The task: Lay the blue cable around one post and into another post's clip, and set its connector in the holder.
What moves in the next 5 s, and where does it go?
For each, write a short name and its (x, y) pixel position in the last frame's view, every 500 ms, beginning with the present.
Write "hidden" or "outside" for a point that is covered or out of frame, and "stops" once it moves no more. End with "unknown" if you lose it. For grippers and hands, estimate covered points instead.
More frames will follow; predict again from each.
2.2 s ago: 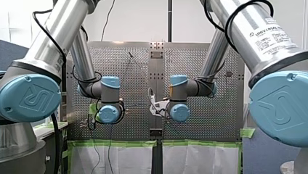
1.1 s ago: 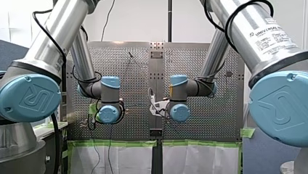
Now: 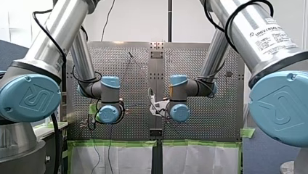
robot's right gripper: (167, 103) (167, 103) (167, 103) (167, 103) (167, 103) (167, 103) (167, 103) (167, 103) (167, 103) (167, 103) (168, 113)

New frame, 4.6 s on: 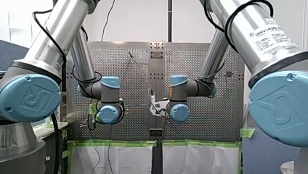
blue cable: (112, 131) (110, 132) (111, 135) (114, 137) (115, 133) (120, 124) (128, 115) (127, 105) (121, 96) (117, 94) (116, 97)
robot's left gripper: (121, 106) (121, 106) (122, 112) (123, 118) (126, 112) (126, 95) (131, 74) (126, 53) (117, 28) (113, 29) (112, 40)
robot's right gripper: (167, 103) (168, 113) (168, 113) (168, 113) (164, 107) (164, 84) (165, 59) (166, 33) (162, 31) (159, 29) (156, 36)

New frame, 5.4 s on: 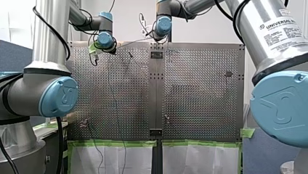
blue cable: (115, 99) (116, 102) (119, 104) (123, 106) (125, 106) (125, 102) (126, 97) (138, 91) (146, 91) (143, 96) (137, 96)
robot's left gripper: (113, 50) (115, 55) (117, 63) (119, 64) (120, 64) (121, 61) stops
robot's right gripper: (157, 36) (159, 45) (166, 51) (175, 62) (180, 72) (185, 95) (191, 116) (197, 138) (205, 163) (208, 172) (204, 147)

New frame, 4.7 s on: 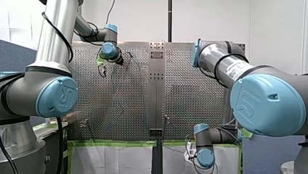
blue cable: (140, 97) (135, 95) (133, 94) stops
robot's left gripper: (121, 61) (121, 61) (121, 61) (121, 61) (122, 61) (124, 61) (119, 63) (119, 61) (119, 57) (120, 57) (117, 50)
robot's right gripper: (205, 160) (205, 140) (209, 124) (206, 124) stops

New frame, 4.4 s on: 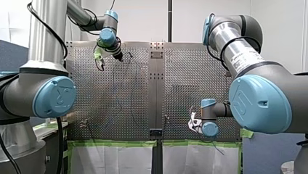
robot's left gripper: (120, 57) (117, 53) (117, 42) (117, 40) (117, 41) (118, 41) (118, 41) (120, 40) (127, 37) (134, 59) (138, 82)

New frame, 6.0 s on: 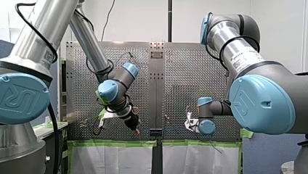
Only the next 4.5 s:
robot's left gripper: (137, 126) (145, 128) (145, 129) (146, 130) (149, 124) (155, 118) (158, 126) (159, 123) stops
robot's right gripper: (202, 126) (200, 126) (198, 123) (193, 121) (189, 117) (187, 116) (185, 114) (183, 114) (182, 114) (186, 113)

